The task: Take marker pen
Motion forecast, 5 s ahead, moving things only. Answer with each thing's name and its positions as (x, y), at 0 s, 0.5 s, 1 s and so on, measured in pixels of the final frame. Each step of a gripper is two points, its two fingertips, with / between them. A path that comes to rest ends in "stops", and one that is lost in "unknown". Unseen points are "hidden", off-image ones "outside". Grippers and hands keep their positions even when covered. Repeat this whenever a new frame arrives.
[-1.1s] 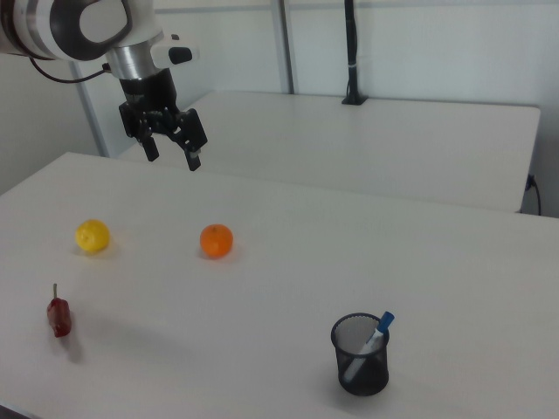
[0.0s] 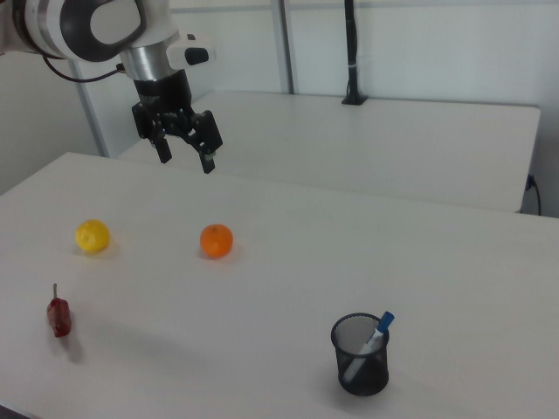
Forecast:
blue and white marker pen: (368, 347) (368, 347) (368, 347) (368, 347) (368, 347) (368, 347) (368, 347) (371, 336) (377, 317) (357, 276) (311, 242)
black mesh pen holder: (361, 354) (361, 354) (361, 354) (361, 354) (361, 354) (361, 354) (361, 354) (364, 357) (369, 364) stops
black robot gripper: (166, 161)/(209, 171) (183, 162)/(227, 173) (229, 185)/(272, 198) (295, 222)/(335, 239) (359, 258)/(397, 279) (369, 286)/(400, 305) (378, 310)/(397, 323) (382, 306)/(394, 314) (385, 283)/(395, 289) (363, 239)/(372, 245) (316, 207)/(326, 212)

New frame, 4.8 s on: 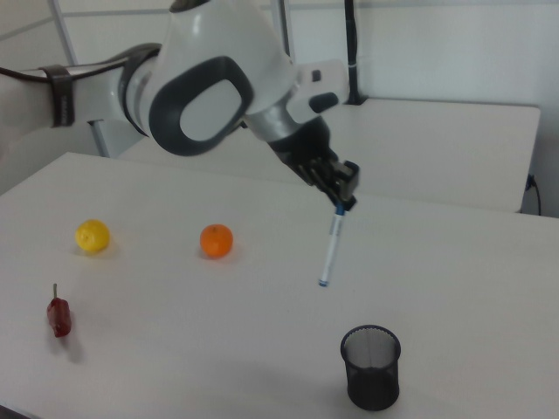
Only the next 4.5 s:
blue and white marker pen: (333, 240) (279, 245) (225, 250) (174, 256) (179, 269) (182, 278) (184, 283) (185, 287) stops
black robot gripper: (338, 203)/(348, 209) (285, 212)/(293, 216) (231, 221)/(239, 224) (181, 229)/(188, 232) (182, 241)/(192, 244) (176, 240)/(192, 243) (158, 221)/(185, 225) (141, 202)/(178, 208) (147, 188)/(186, 196) (152, 175)/(193, 187)

